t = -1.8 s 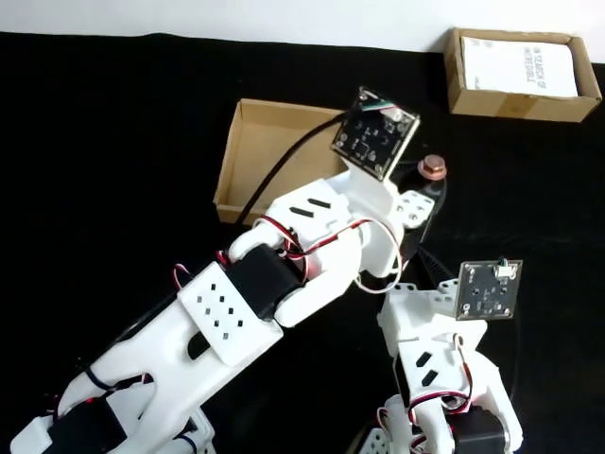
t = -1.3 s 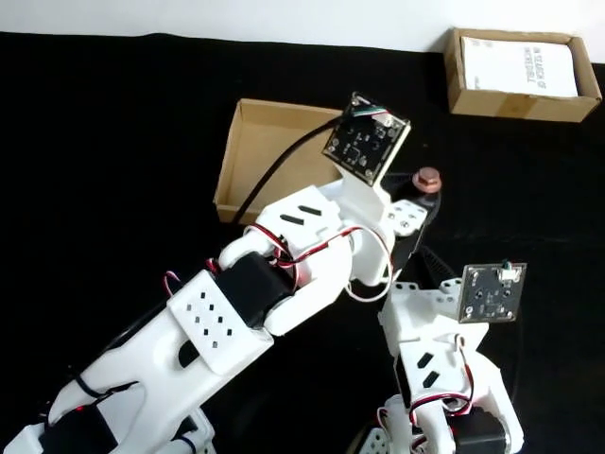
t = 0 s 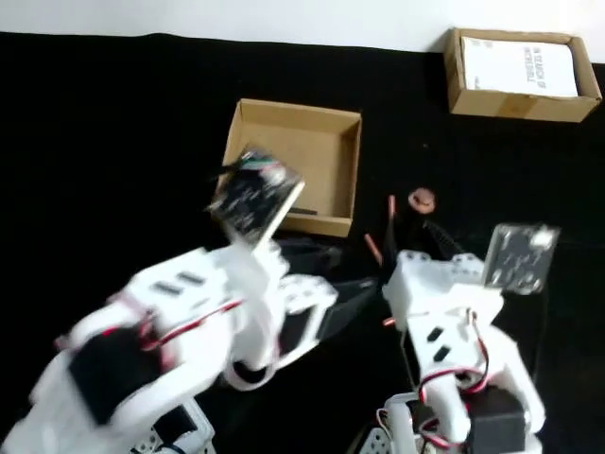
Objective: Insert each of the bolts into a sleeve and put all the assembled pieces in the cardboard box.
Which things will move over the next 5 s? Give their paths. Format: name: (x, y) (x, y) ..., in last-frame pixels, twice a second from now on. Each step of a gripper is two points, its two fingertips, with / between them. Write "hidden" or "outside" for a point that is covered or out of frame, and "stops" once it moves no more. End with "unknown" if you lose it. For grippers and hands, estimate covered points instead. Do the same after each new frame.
copper bolt: (418, 211) (377, 134) (317, 101) hidden (288, 181) hidden hidden (295, 199) hidden hidden hidden
black sleeve: (414, 223) (375, 143) (318, 106) hidden hidden hidden hidden hidden hidden hidden hidden
left gripper: (338, 253)/(377, 282) (186, 225)/(196, 232) (130, 234)/(140, 235) (145, 269)/(156, 269) (144, 284)/(154, 282) stops
right gripper: (402, 227)/(424, 222) (364, 149)/(386, 144) (297, 130)/(312, 120) (282, 166)/(288, 152) (288, 190)/(292, 172) (288, 203)/(295, 179) (286, 232)/(298, 207) (287, 251)/(298, 226) (290, 249)/(300, 225) (290, 247)/(298, 225) (289, 243)/(298, 221)

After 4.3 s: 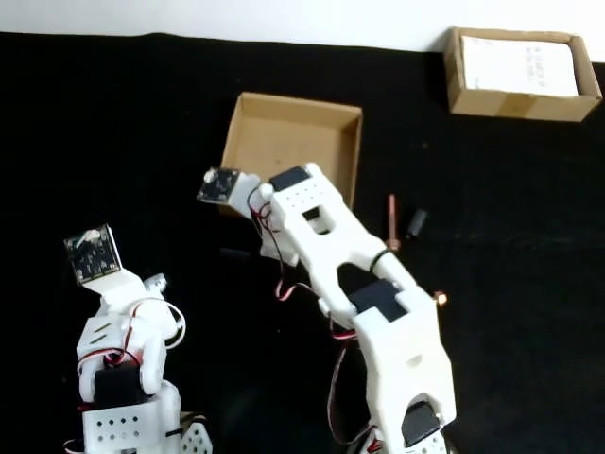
open shallow cardboard box: (289, 161) (289, 161) (289, 161) (289, 159) (289, 154) (289, 149) stops
black sleeve: hidden hidden hidden hidden hidden hidden (324, 141) (421, 222) (540, 293) hidden hidden
left gripper: (139, 285)/(149, 283) (139, 285)/(149, 283) (139, 285)/(149, 283) (139, 285)/(149, 283) (139, 285)/(149, 283) (139, 285)/(149, 283) (139, 285)/(149, 283) (147, 289)/(157, 288) (160, 274)/(171, 275) (256, 269)/(267, 274) (363, 274)/(376, 286)
right gripper: (290, 249)/(299, 226) (289, 244)/(298, 223) (288, 240)/(297, 220) (288, 235)/(297, 216) (291, 229)/(298, 213) (293, 223)/(299, 210) (309, 172)/(324, 160) (410, 227)/(433, 222) (528, 290)/(550, 299) outside outside

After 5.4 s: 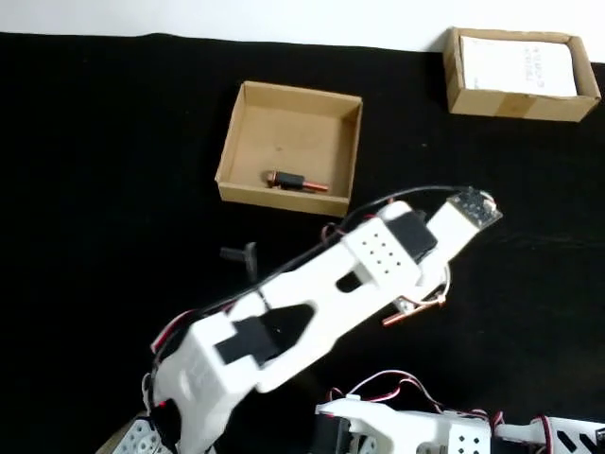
black sleeve: hidden hidden hidden hidden hidden hidden (370, 272) (329, 274) (302, 261) (307, 241) (308, 241)
copper bolt: (416, 308) (416, 308) hidden hidden hidden hidden (183, 159) (206, 204) (243, 236) (275, 225) (279, 205)
left gripper: (405, 275)/(419, 293) (414, 291)/(428, 315) (417, 297)/(426, 312) (427, 286)/(434, 298) (377, 254)/(387, 265) (283, 213)/(299, 225) (190, 173)/(210, 185) (195, 204)/(215, 215) (233, 232)/(251, 242) (265, 222)/(283, 231) (268, 202)/(287, 212)
right gripper: outside outside outside outside outside outside (358, 276)/(379, 270) (319, 279)/(339, 268) (293, 267)/(312, 254) (298, 246)/(318, 233) (298, 247)/(319, 236)

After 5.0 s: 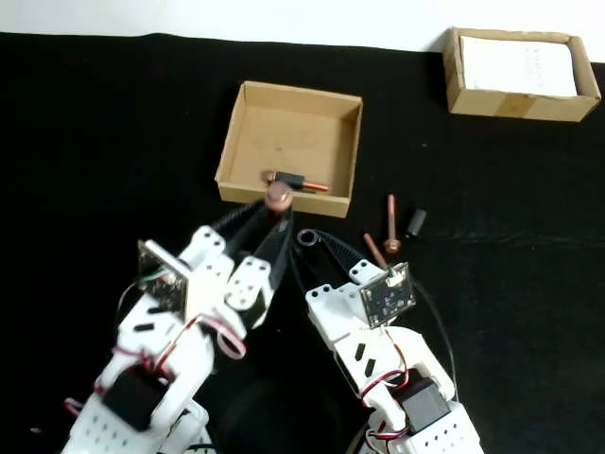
black sleeve: (308, 241) hidden hidden (314, 234) (331, 214) (361, 180) (384, 153) hidden hidden hidden (308, 150)
copper bolt: (279, 205) (306, 205) (317, 204) (317, 212) (334, 199) (362, 169) (385, 145) hidden hidden hidden (315, 154)
left gripper: (268, 202)/(287, 212) (295, 201)/(312, 211) (306, 201)/(323, 211) (307, 208)/(324, 218) (281, 214)/(298, 224) (236, 219)/(254, 225) (195, 225)/(212, 229) (167, 240)/(182, 243) (139, 255)/(151, 256) (140, 259)/(152, 260) (141, 260)/(152, 261)
right gripper: (298, 247)/(319, 236) (298, 247)/(319, 236) (300, 245)/(321, 234) (303, 242)/(324, 232) (321, 220)/(343, 211) (349, 184)/(372, 176) (366, 156)/(388, 149) (336, 163)/(350, 152) (307, 169)/(311, 154) (303, 159)/(316, 141) (376, 142)/(399, 134)

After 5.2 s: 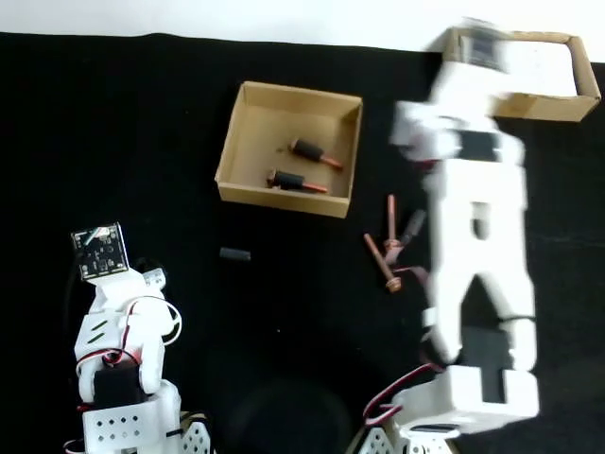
black sleeve: (308, 150) (305, 157) (303, 164) (301, 169) stops
copper bolt: (315, 154) (313, 161) (311, 167) (309, 172) stops
black sleeve: (416, 223) hidden hidden hidden hidden hidden (519, 225) (550, 283) hidden hidden hidden
left gripper: (141, 260)/(152, 261) (142, 261)/(153, 262) (142, 262)/(154, 263) (142, 265)/(153, 266) (139, 275)/(150, 275) (135, 285)/(146, 285) (137, 285)/(148, 285) (191, 250)/(204, 255) (276, 234)/(284, 244) (329, 241)/(323, 253) (381, 249)/(362, 263)
right gripper: (426, 132)/(453, 133) (421, 161)/(446, 164) (415, 191)/(439, 194) (415, 212)/(438, 216) (437, 201)/(461, 203) (459, 190)/(484, 190) (504, 223)/(529, 228) (538, 277)/(561, 288) outside outside outside

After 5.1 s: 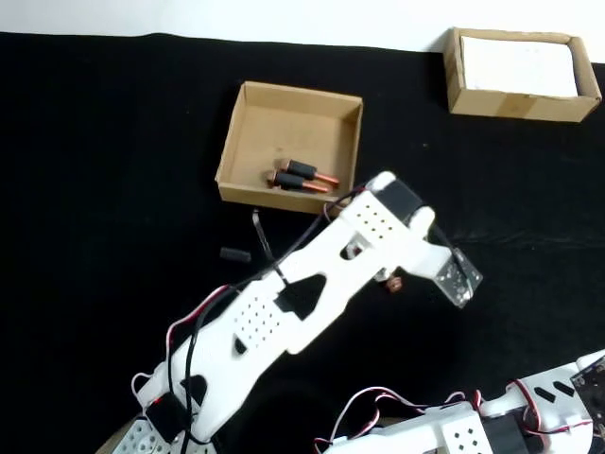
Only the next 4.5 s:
black sleeve: hidden hidden hidden hidden hidden (562, 276) (483, 266) (384, 253) (354, 246) (342, 229)
copper bolt: (383, 263) (386, 261) (384, 262) (385, 262) hidden hidden hidden (274, 234) (282, 224) (305, 196)
left gripper: (391, 251)/(370, 265) (389, 253)/(373, 264) (395, 250)/(374, 262) (390, 258)/(378, 267) (408, 251)/(398, 259) (411, 184)/(409, 196) (345, 195)/(352, 209) (264, 229)/(280, 245) (272, 222)/(289, 236) (296, 192)/(313, 203)
right gripper: outside outside outside outside outside (552, 270)/(573, 283) (472, 265)/(493, 271) (372, 258)/(394, 255) (343, 251)/(366, 245) (331, 235)/(354, 228)

